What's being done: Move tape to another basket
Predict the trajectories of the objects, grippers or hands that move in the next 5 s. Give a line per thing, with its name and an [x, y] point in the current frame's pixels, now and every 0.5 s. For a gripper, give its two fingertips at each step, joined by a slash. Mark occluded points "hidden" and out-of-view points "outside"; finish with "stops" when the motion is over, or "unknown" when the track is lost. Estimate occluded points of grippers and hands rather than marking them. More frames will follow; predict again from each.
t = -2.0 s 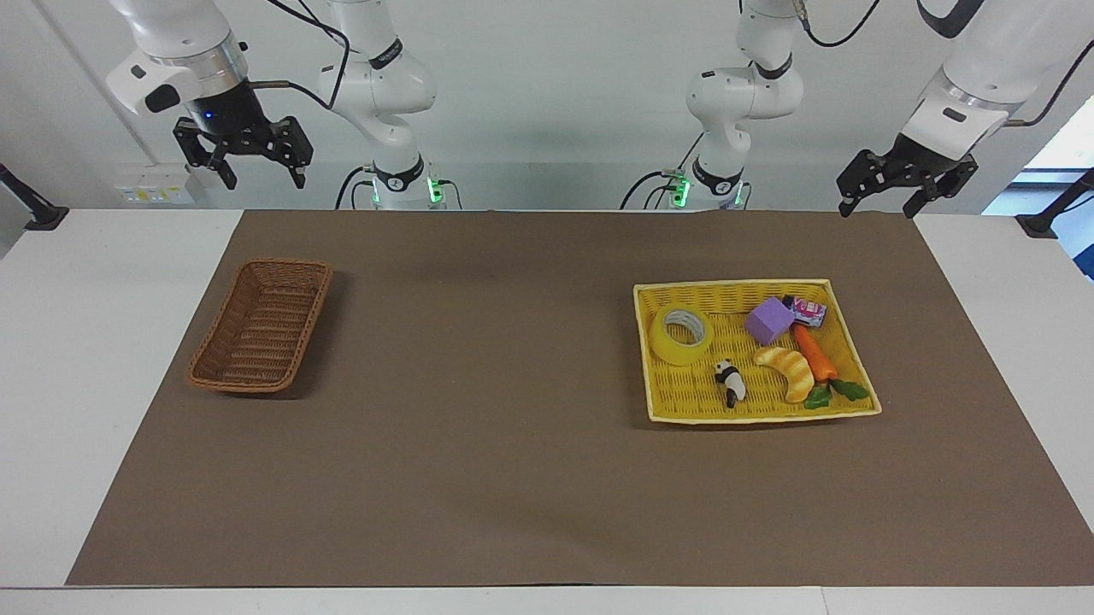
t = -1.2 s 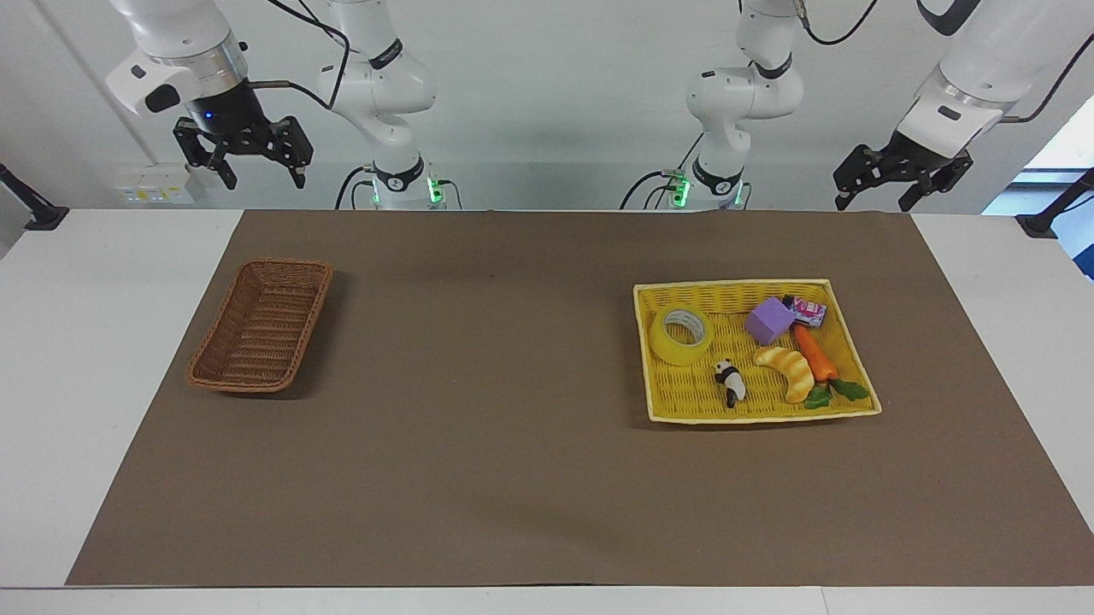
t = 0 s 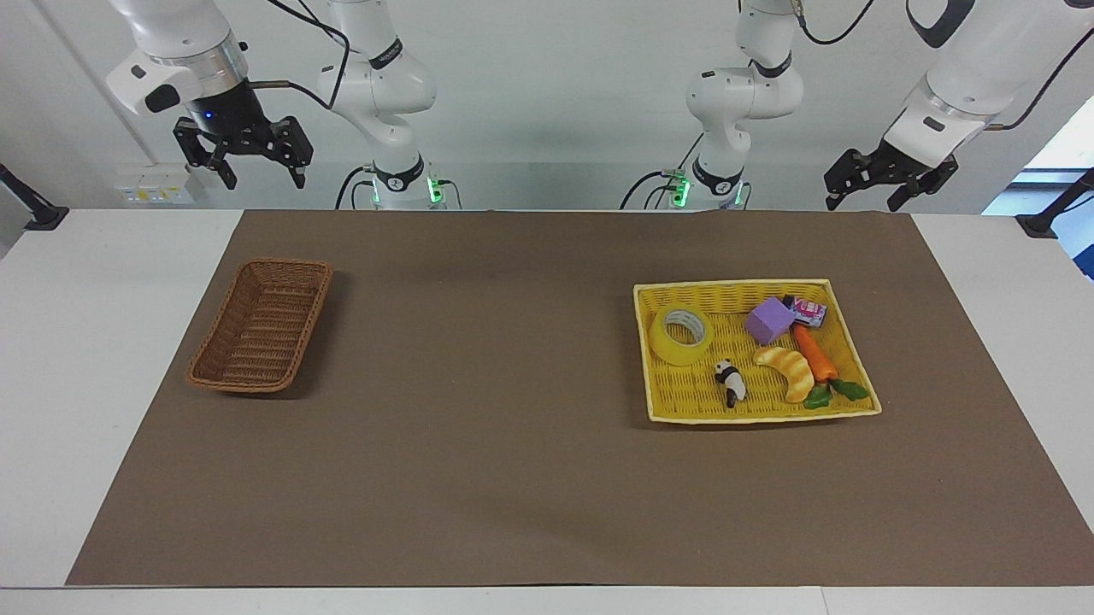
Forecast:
yellow tape roll: [680, 335] [680, 335] [680, 335] [680, 335] [680, 335] [681, 332] [685, 324] [708, 306] [717, 292] [654, 276] [583, 259]
robot's left gripper: [834, 206]/[891, 206] [800, 237]/[852, 238] [731, 283]/[775, 280] [691, 318]/[729, 311] [688, 327]/[716, 321] [691, 329]/[700, 327] [698, 324]/[707, 322] [725, 305]/[735, 303] [737, 291]/[748, 289] [672, 275]/[682, 273] [601, 258]/[612, 257]
robot's right gripper: [235, 184]/[299, 183] [235, 184]/[299, 183] [235, 184]/[299, 183] [235, 184]/[299, 183] [235, 184]/[299, 183] [235, 184]/[299, 183] [235, 184]/[299, 183] [235, 184]/[299, 183] [235, 184]/[299, 183] [249, 204]/[313, 200] [340, 256]/[393, 250]

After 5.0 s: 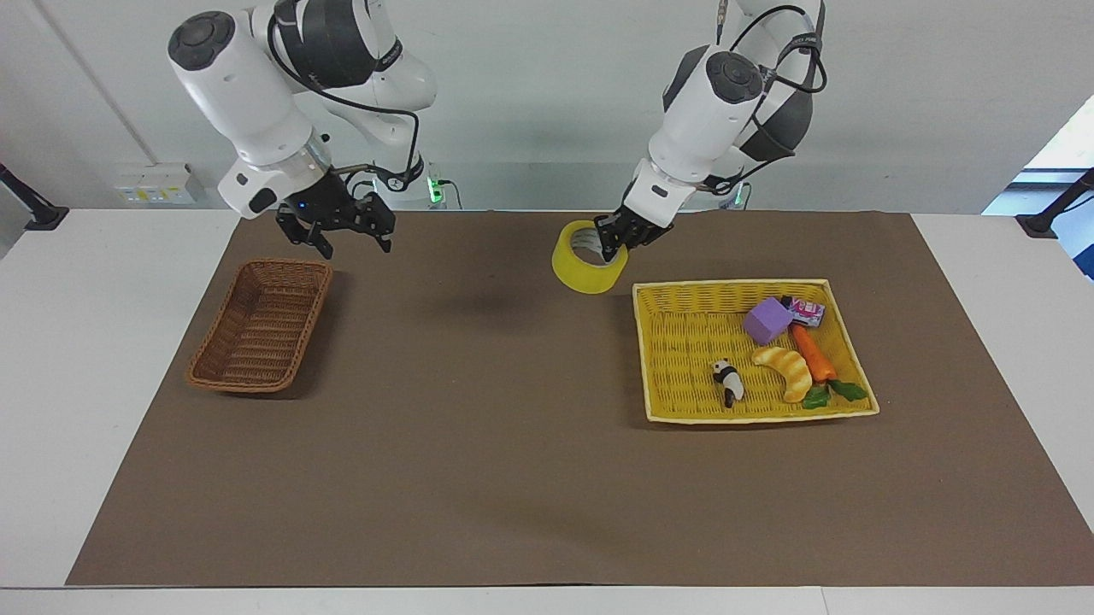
yellow tape roll: [588, 258] [539, 266] [496, 258] [477, 255] [463, 256] [460, 256] [458, 261] [458, 263] [425, 273] [317, 298] [272, 305]
robot's left gripper: [607, 259]/[618, 258] [553, 269]/[563, 269] [509, 261]/[519, 260] [489, 257]/[499, 257] [476, 260]/[486, 260] [474, 259]/[484, 260] [472, 263]/[481, 264] [461, 259]/[491, 261] [524, 254]/[561, 252] [637, 296]/[674, 284] [754, 314]/[790, 298]
robot's right gripper: [332, 254]/[386, 248] [405, 262]/[451, 255] [433, 265]/[475, 257] [421, 264]/[462, 255] [409, 258]/[448, 243] [412, 257]/[451, 242] [427, 254]/[452, 244] [428, 255]/[451, 246] [397, 263]/[422, 257] [291, 283]/[315, 282] [246, 289]/[267, 289]

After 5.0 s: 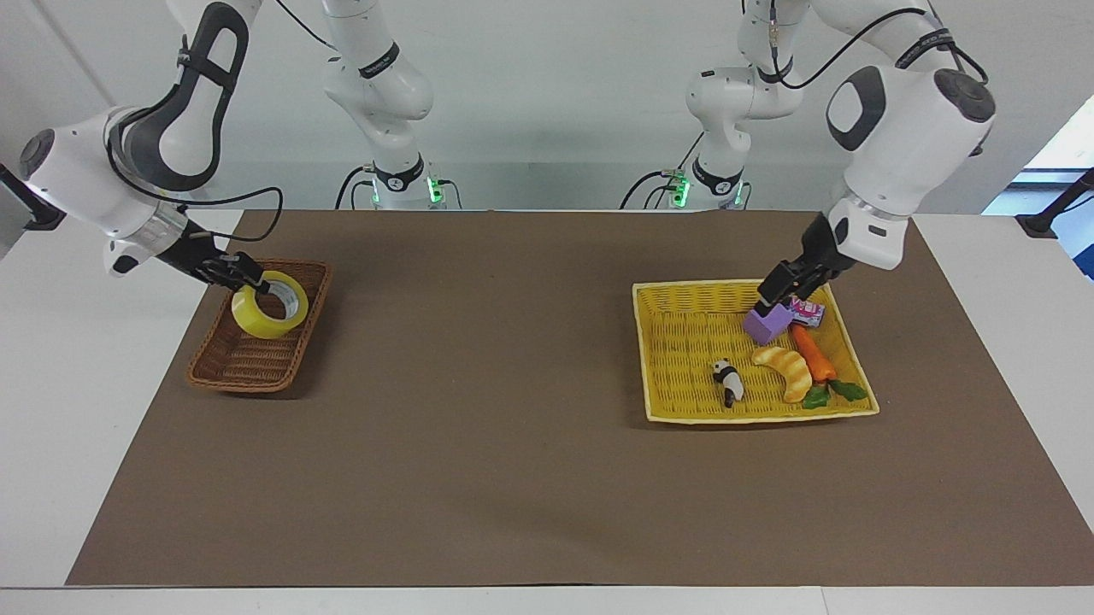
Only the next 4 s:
robot's left gripper: [760, 313]/[796, 298] [826, 273]/[879, 270] [854, 239]/[913, 241] stops
robot's right gripper: [245, 290]/[267, 289] [249, 296]/[269, 296] [231, 304]/[262, 301] [194, 317]/[244, 312] [234, 284]/[290, 286] [257, 229]/[315, 234] [250, 184]/[311, 189] [244, 183]/[306, 188] [239, 182]/[300, 188]

